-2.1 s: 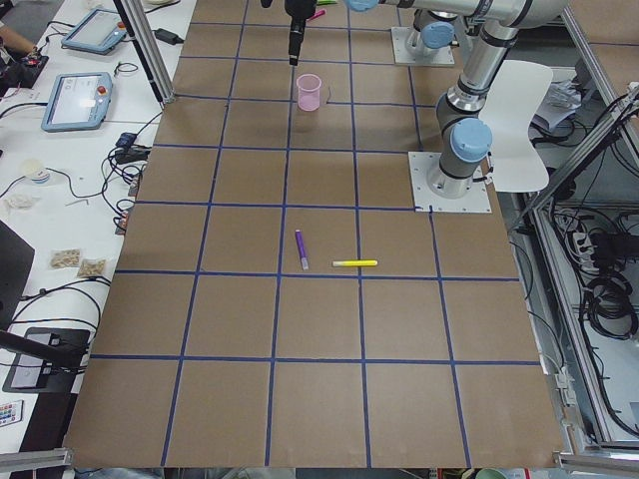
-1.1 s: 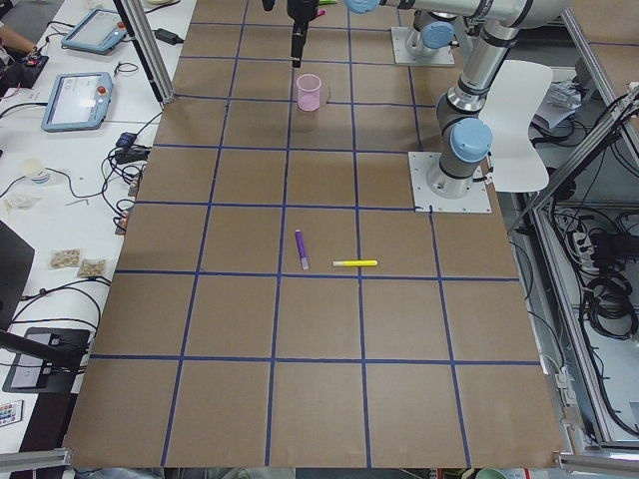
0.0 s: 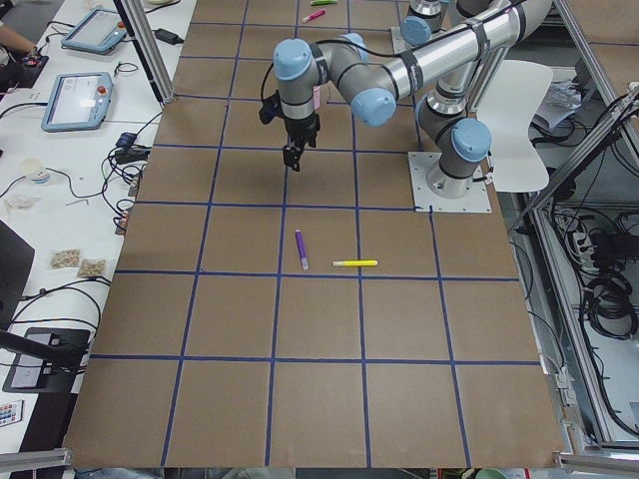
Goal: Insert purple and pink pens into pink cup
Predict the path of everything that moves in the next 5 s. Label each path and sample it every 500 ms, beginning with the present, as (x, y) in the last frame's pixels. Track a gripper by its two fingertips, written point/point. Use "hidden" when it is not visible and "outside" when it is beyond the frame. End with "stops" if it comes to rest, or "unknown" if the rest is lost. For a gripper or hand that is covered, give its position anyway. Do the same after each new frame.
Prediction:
purple pen: (302, 249) (302, 249) (302, 249) (302, 249) (302, 249) (300, 250) (299, 251) (299, 247) (299, 236) (299, 221) (299, 205)
pink pen: (313, 16) (313, 16) (313, 16) (313, 16) (313, 16) (311, 9) (307, 2) (293, 1) (289, 14) (295, 38) (301, 63)
robot's left gripper: (299, 181)/(313, 159) (293, 213)/(310, 194) (293, 233)/(311, 213) (292, 241)/(311, 222) (282, 244)/(304, 228) (283, 245)/(302, 231) (288, 241)/(296, 235) (288, 238)/(292, 235) (283, 227)/(287, 224) (280, 208)/(284, 205) (281, 191)/(285, 188)
robot's right gripper: outside (327, 0)/outside (326, 8)/outside (323, 13)/(311, 6) (323, 15)/(314, 10) (320, 13)/(318, 12) outside outside (300, 7)/(296, 4) (302, 35)/(297, 33) (309, 53)/(304, 51)

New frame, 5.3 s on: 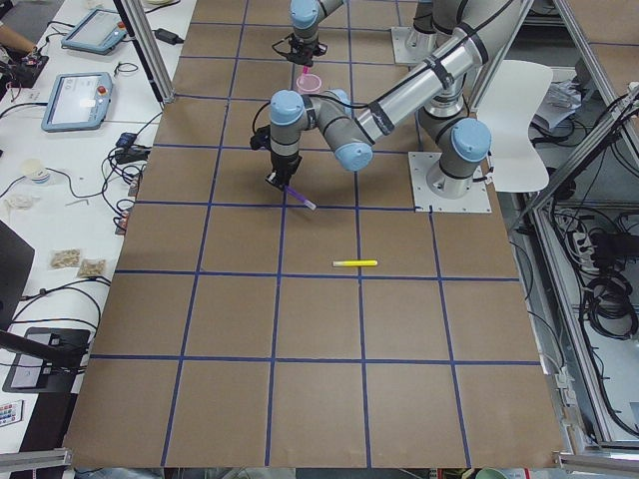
purple pen: (299, 197) (297, 190) (296, 183) (295, 167) (295, 120) (296, 74) (293, 63) (291, 51) (292, 57) (294, 66) (295, 72)
robot's left gripper: (282, 189)/(286, 185) (283, 187)/(286, 184) (281, 180)/(284, 177) (277, 163)/(280, 160) (274, 115)/(278, 111) (279, 62)/(282, 58) (283, 38)/(286, 35) (274, 37)/(276, 33) (274, 46)/(276, 43) (279, 50)/(281, 47) (278, 56)/(280, 53)
robot's right gripper: (312, 57)/(307, 56) (316, 60)/(312, 59) (319, 64)/(311, 63) (319, 50)/(297, 43) (306, 3)/outside outside outside outside outside outside outside

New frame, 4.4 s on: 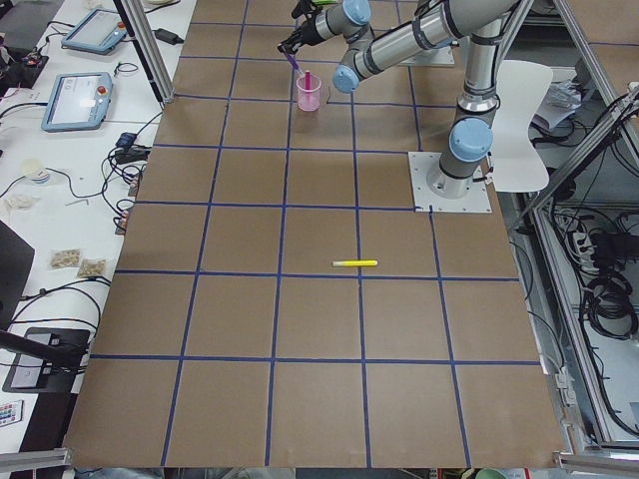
purple pen: (294, 65) (295, 71) (296, 76) (297, 79) (298, 82) (299, 83) (299, 84) (300, 85) (302, 86) (304, 89) (307, 92)
robot's left gripper: (279, 50)/(281, 47) (279, 56)/(281, 53) (280, 59)/(282, 57) (282, 65)/(284, 62) (282, 67)/(285, 62) (281, 70)/(287, 60) (282, 71)/(288, 60) (285, 73)/(290, 62) stops

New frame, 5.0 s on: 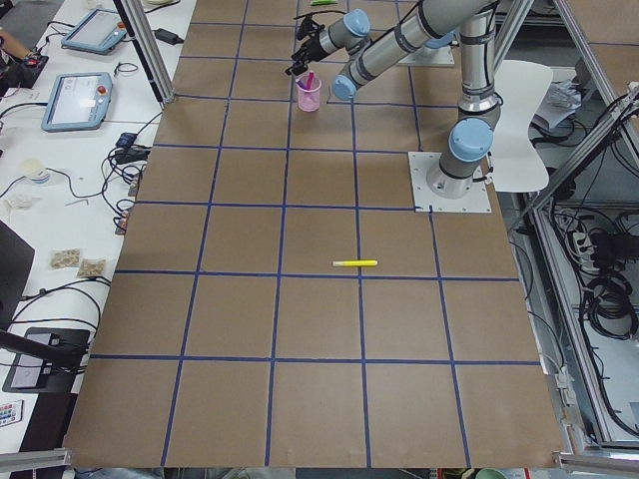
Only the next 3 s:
robot's left gripper: (287, 73)/(292, 60) (276, 68)/(282, 54) (268, 76)/(272, 60) (280, 72)/(284, 53) (291, 68)/(296, 50) (290, 63)/(295, 45) (294, 59)/(300, 41)

